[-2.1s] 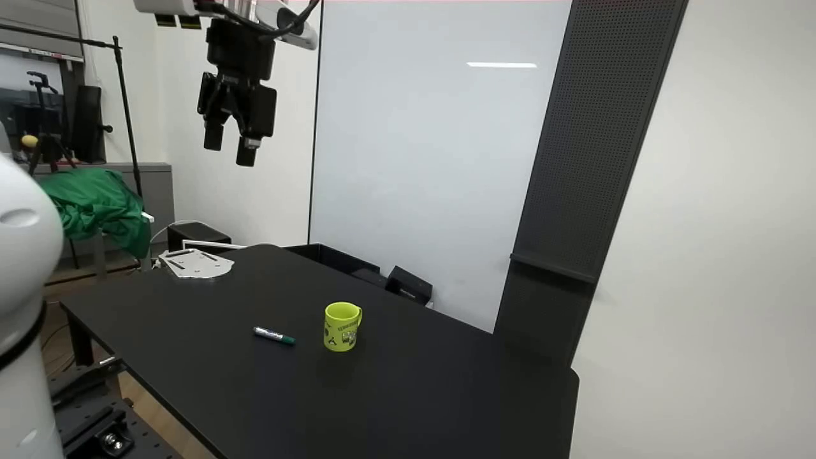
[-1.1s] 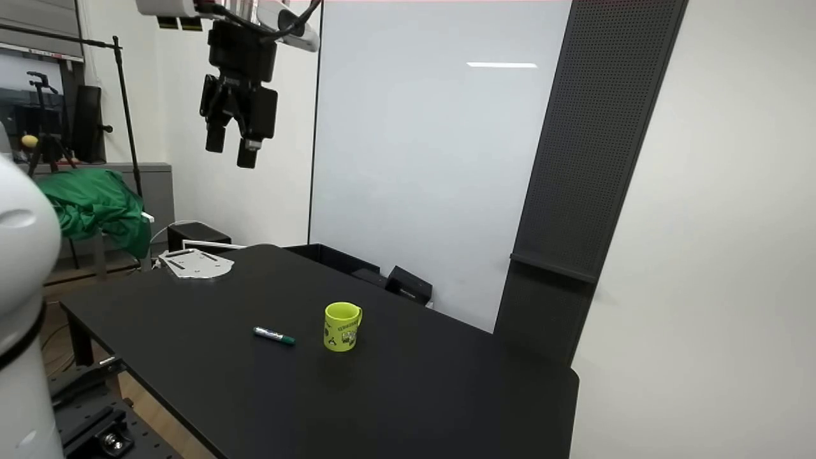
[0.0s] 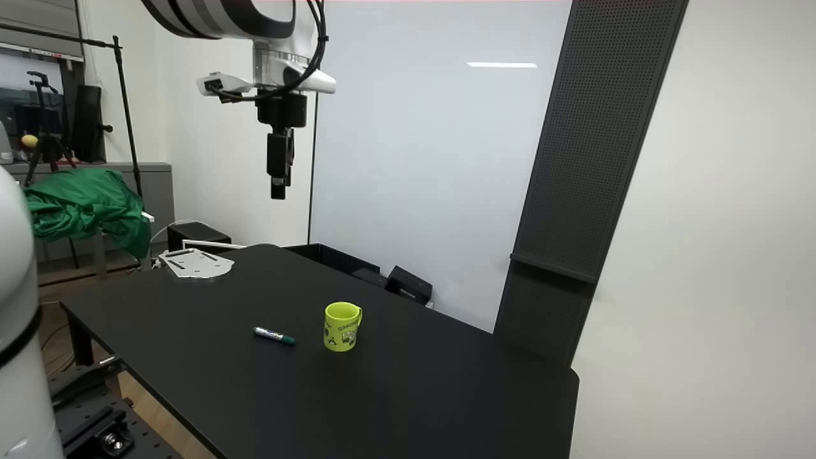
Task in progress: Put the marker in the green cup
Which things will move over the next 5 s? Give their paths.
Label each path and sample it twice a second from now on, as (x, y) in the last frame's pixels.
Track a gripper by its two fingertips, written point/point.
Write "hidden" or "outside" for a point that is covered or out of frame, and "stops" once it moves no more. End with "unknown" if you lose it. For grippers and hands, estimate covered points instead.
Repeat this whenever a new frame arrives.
gripper: (280, 197)/(285, 185) (286, 212)/(299, 197) (285, 224)/(298, 208) (281, 232)/(294, 217) (283, 232)/(296, 216) (283, 233)/(296, 217) (299, 241)/(312, 226) (294, 257)/(308, 244) (283, 273)/(299, 260) (285, 289)/(302, 273) (284, 307)/(301, 292)

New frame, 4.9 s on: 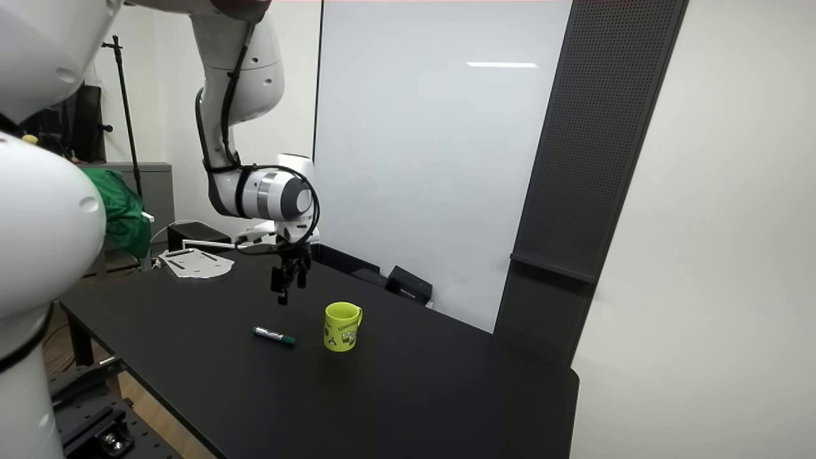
green-capped marker: (274, 337) (274, 337) (274, 337) (274, 337) (274, 337) (273, 338) (274, 334) (285, 314) (301, 296) (326, 287) (344, 285)
gripper: (284, 302)/(301, 287) (283, 316)/(300, 299) (283, 318)/(300, 301) (274, 335)/(296, 317) (274, 348)/(295, 331) (279, 353)/(289, 345) (286, 350)/(291, 346) (295, 325)/(299, 321) (317, 299)/(320, 296) (347, 281)/(349, 279) (362, 273)/(363, 271)

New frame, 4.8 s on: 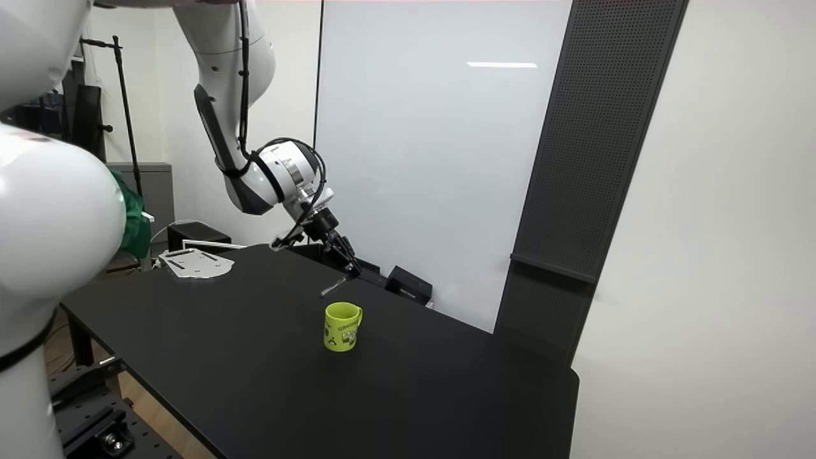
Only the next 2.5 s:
green-capped marker: (338, 284) (352, 286) (350, 299) (346, 314) (342, 323) (342, 324)
gripper: (357, 275)/(358, 273) (371, 275)/(372, 273) (374, 287)/(375, 284) (366, 301)/(367, 299) (362, 303)/(366, 294) (357, 299)/(363, 288)

